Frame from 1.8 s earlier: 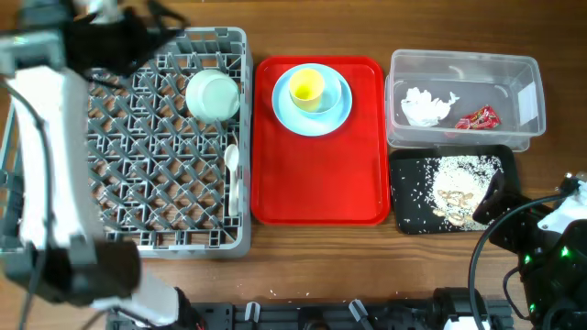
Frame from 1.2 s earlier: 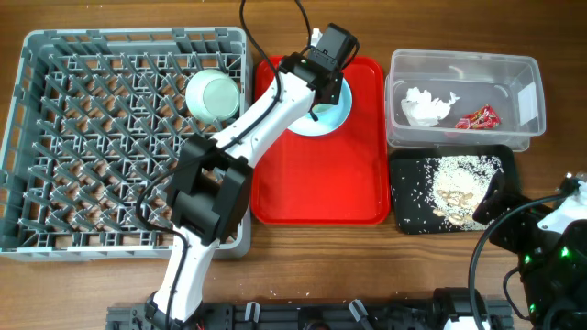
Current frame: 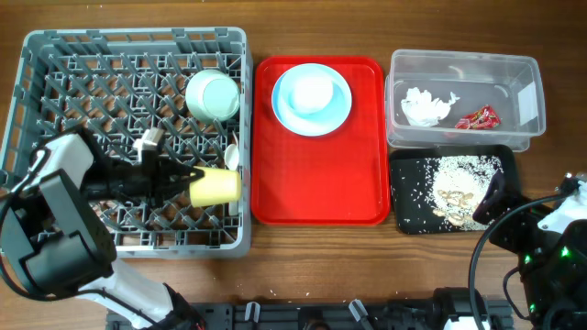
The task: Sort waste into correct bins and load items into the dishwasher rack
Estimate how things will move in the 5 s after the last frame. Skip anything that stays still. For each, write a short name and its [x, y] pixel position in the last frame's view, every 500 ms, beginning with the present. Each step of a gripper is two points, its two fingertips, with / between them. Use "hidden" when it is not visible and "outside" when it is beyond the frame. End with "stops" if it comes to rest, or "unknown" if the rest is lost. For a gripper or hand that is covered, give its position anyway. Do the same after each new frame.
yellow cup: [216, 186] [198, 190] [190, 191] [191, 191] [192, 191] [190, 192] [185, 201] stops
robot's left gripper: [204, 175]/[204, 175] [174, 181]/[168, 153] [150, 172]/[168, 150] [200, 166]/[200, 166] [194, 181]/[194, 181] [204, 169]/[204, 169] [190, 196]/[191, 196] [299, 103]/[315, 102] [329, 92]/[341, 96] [326, 102]/[326, 102] [318, 100]/[328, 104]

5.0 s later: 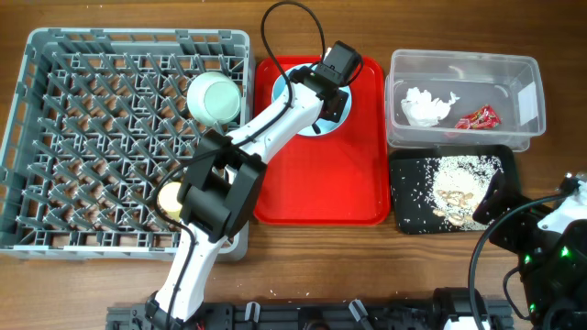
light blue bowl: [311, 92] [308, 93] [264, 106] [236, 151] [218, 163] [197, 156] [182, 153] stops
light blue plate: [312, 101] [312, 101] [311, 105] [311, 105] [311, 105] [311, 105] [311, 105] [311, 105] [311, 105] [305, 110] [266, 77]
robot's left gripper: [319, 101]/[327, 104] [321, 107]/[321, 107] [279, 109]/[279, 109] [243, 145]/[243, 145] [224, 168]/[224, 168] [213, 132]/[213, 132] [136, 137]/[135, 101] [250, 82]/[264, 80] [348, 112]/[365, 115] [344, 121]/[345, 122] [319, 65]/[319, 65]

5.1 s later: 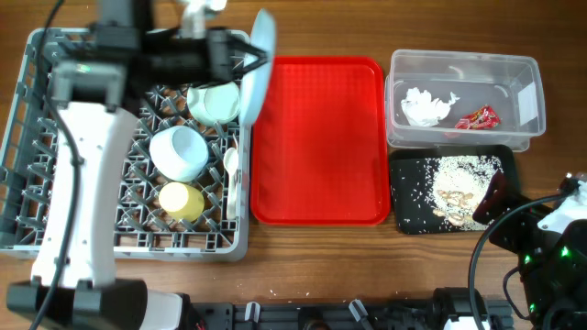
light blue plate: [257, 69] [174, 59] [171, 74] [180, 80] stops
robot's left gripper: [275, 58]/[275, 58] [143, 43]/[143, 43] [165, 55]/[166, 54] [136, 52]/[156, 30] [118, 35]/[144, 15] [119, 35]/[144, 15] [119, 35]/[144, 15] [119, 35]/[144, 15] [119, 35]/[144, 15] [125, 40]/[170, 44] [141, 143]/[206, 206]
robot's right gripper: [496, 175]/[557, 200] [496, 175]/[557, 200] [496, 175]/[557, 200] [496, 175]/[557, 200] [501, 177]/[565, 202] [457, 163]/[530, 155] [395, 177]/[445, 164] stops

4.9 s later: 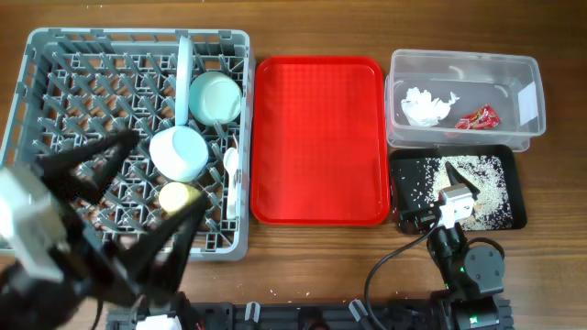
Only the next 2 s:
robot's left gripper: [138, 127]/[202, 185] [180, 164]/[227, 191] [135, 167]/[177, 160] [148, 180]/[188, 169] [147, 180]/[189, 169]

